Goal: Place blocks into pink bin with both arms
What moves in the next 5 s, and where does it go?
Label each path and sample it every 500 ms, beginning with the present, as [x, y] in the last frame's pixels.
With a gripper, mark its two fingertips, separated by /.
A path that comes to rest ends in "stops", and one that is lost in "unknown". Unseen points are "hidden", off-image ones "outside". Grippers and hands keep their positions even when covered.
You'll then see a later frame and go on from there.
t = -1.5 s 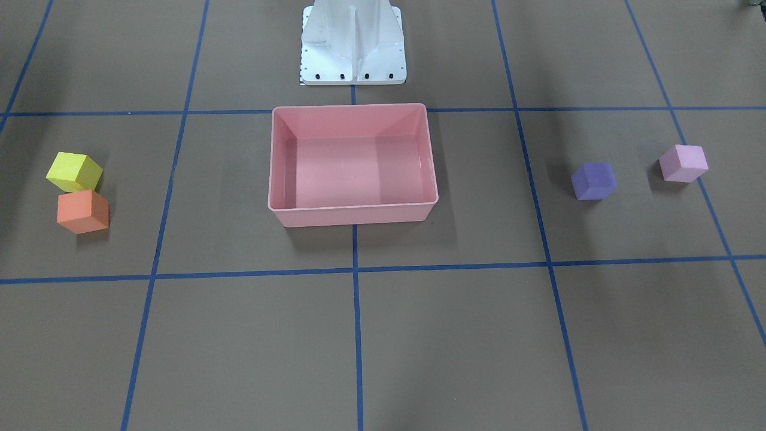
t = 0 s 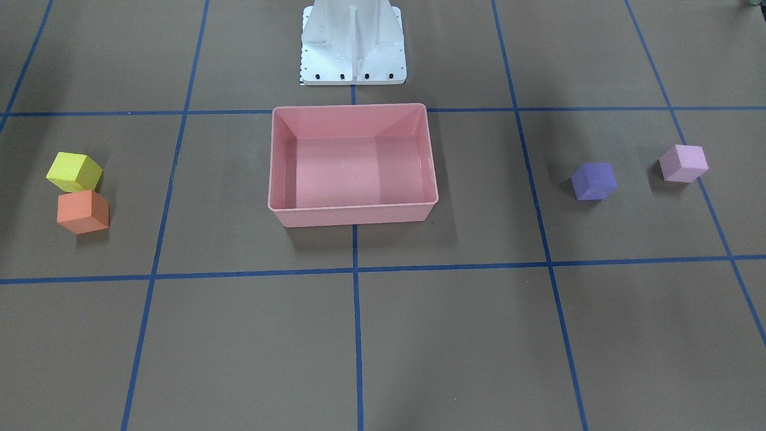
light pink block: [683, 163] [683, 163] [683, 163] [682, 162] [677, 158] [672, 155] [586, 141] [486, 124] [414, 122] [379, 138] [344, 154]
robot's left gripper: outside [760, 163]/[719, 155] [718, 166]/[684, 159] [702, 166]/[668, 159] [694, 172]/[669, 167] [680, 164]/[658, 157] [642, 151]/[618, 144] [473, 130]/[449, 123] [367, 111]/[341, 105] [361, 109]/[321, 100] [361, 109]/[321, 100]
robot's right gripper: outside outside outside outside outside outside outside outside outside [42, 195]/outside [82, 203]/[34, 208]

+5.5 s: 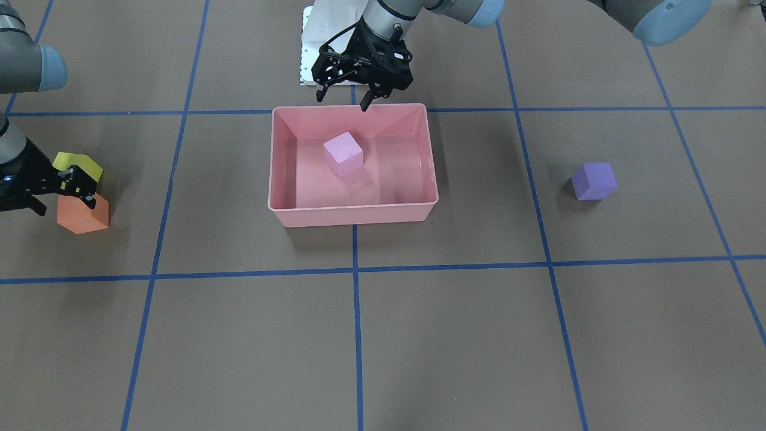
orange block: [84, 212] [84, 212] [98, 210] [121, 208] [156, 200] [237, 172] [291, 168] [325, 181] [345, 188] stops
robot's left gripper: [361, 109]/[321, 100] [361, 109]/[321, 99] [364, 110]/[323, 101] [433, 114]/[391, 101] [546, 138]/[503, 123] [601, 154]/[560, 137] [611, 157]/[571, 141] [627, 162]/[588, 154] [623, 179]/[585, 173] [613, 187]/[576, 182] [602, 192]/[569, 187]
robot's right gripper: [92, 206]/[46, 212] [104, 209]/[59, 215] [108, 212]/[69, 217] [127, 218]/[98, 220] [168, 204]/[138, 202] [250, 177]/[221, 172] [312, 159]/[283, 152] [320, 155]/[278, 146] [289, 164]/[244, 158] [259, 166]/[212, 164] [210, 175]/[159, 176]

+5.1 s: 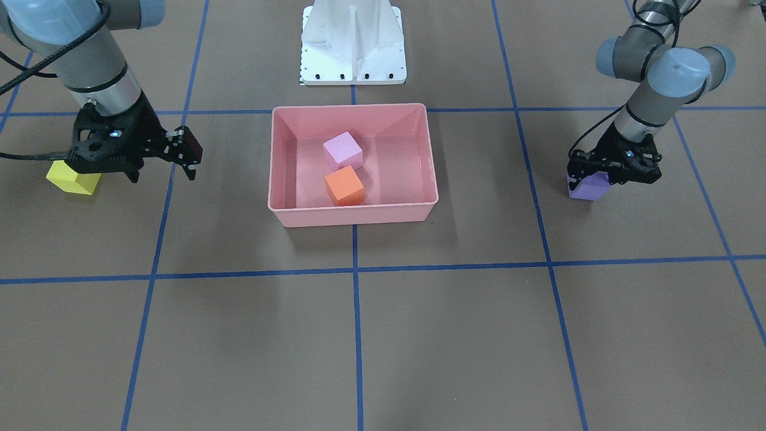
purple block: [590, 182] [562, 157] [483, 154] [399, 153] [395, 167] [402, 172] stops
yellow block: [74, 174] [74, 174] [74, 174] [74, 174] [74, 174] [75, 174] [77, 174] [78, 174] [105, 171] [143, 168] [180, 165]
robot's left gripper: [596, 192]/[571, 188] [570, 166]/[544, 162] [467, 139]/[439, 135] [397, 130]/[365, 126] [398, 127]/[355, 121] [398, 126]/[355, 120] [399, 126]/[356, 120] [401, 127]/[359, 122] [406, 126]/[363, 119] [492, 133]/[449, 123] [592, 151]/[546, 135]
robot's right gripper: [192, 177]/[140, 179] [129, 180]/[77, 186] [95, 174]/[45, 181] [75, 168]/[26, 171] [70, 183]/[27, 181] [80, 182]/[39, 178] [84, 178]/[42, 174] [97, 176]/[59, 172] [104, 173]/[79, 171] [116, 175]/[91, 173] [193, 168]/[168, 161]

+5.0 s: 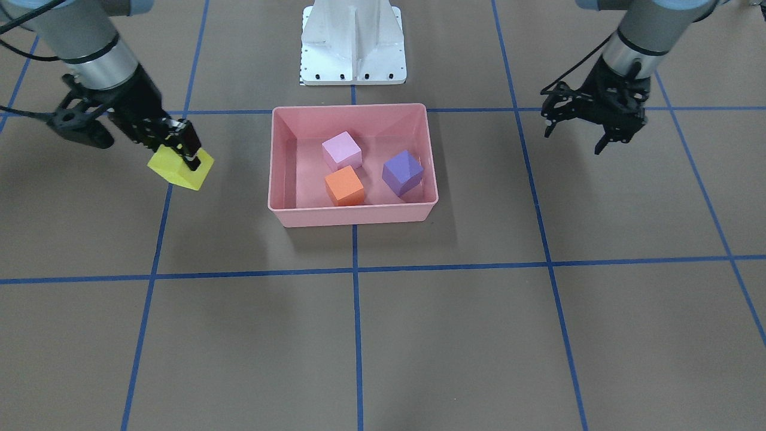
yellow block: [181, 165] [266, 159] [308, 166] [320, 176] stops
robot's left gripper: [593, 152]/[547, 136] [639, 165]/[593, 146] [686, 171]/[639, 159] [748, 171]/[698, 164] outside outside outside stops
robot's right gripper: [194, 168]/[169, 161] [292, 152]/[266, 143] [305, 150]/[264, 137] [229, 165]/[180, 154] [75, 179]/[14, 178] outside outside outside outside stops

